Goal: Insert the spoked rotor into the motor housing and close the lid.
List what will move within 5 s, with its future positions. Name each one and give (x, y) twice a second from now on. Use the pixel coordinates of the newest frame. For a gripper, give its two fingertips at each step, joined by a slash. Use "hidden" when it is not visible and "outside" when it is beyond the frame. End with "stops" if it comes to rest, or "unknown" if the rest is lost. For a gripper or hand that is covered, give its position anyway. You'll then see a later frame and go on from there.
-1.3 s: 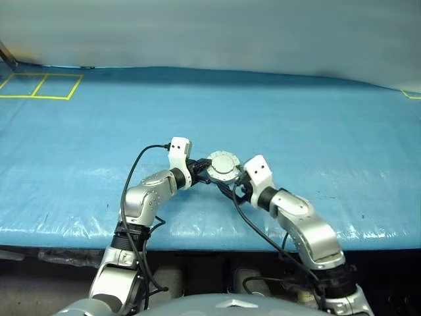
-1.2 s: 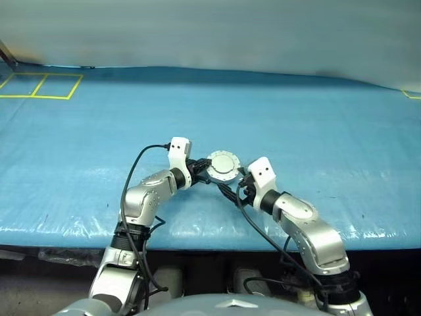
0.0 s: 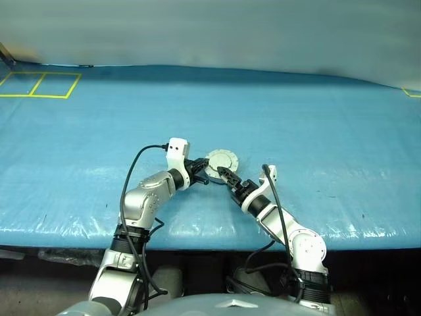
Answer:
round silver motor housing with lid: (221, 166) (219, 164) (218, 163) (212, 147) (198, 146) (192, 150) (190, 140) (188, 129) (186, 129) (177, 138) (182, 139)
left gripper: (209, 160)/(205, 163) (206, 161)/(203, 164) (203, 161)/(201, 165) (195, 156)/(192, 164) (192, 147)/(190, 162) (194, 140)/(191, 156) (193, 130)/(190, 144) (192, 120)/(189, 131) (193, 116)/(187, 128) (182, 134)/(171, 139) (182, 177)/(160, 172)
right gripper: (218, 167)/(220, 175) (221, 169)/(222, 176) (221, 168)/(222, 175) (215, 153)/(218, 162) (202, 153)/(206, 163) (197, 156)/(201, 167) (200, 168)/(215, 168) (208, 179)/(233, 169) (215, 182)/(242, 172) (215, 184)/(241, 175) (215, 184)/(241, 177)

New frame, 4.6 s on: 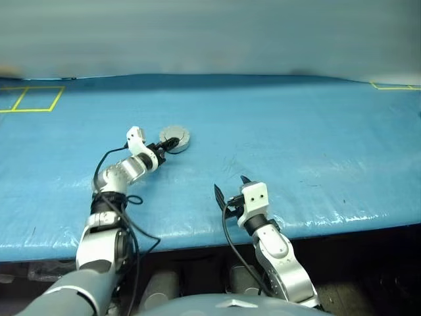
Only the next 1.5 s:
round silver motor housing with lid: (174, 140) (182, 139) stops
left gripper: (179, 139)/(167, 142) (182, 178)/(160, 172) (184, 183)/(158, 173) (184, 187)/(158, 176)
right gripper: (214, 184)/(241, 175) (217, 185)/(243, 177) (223, 186)/(250, 178) (220, 187)/(247, 176)

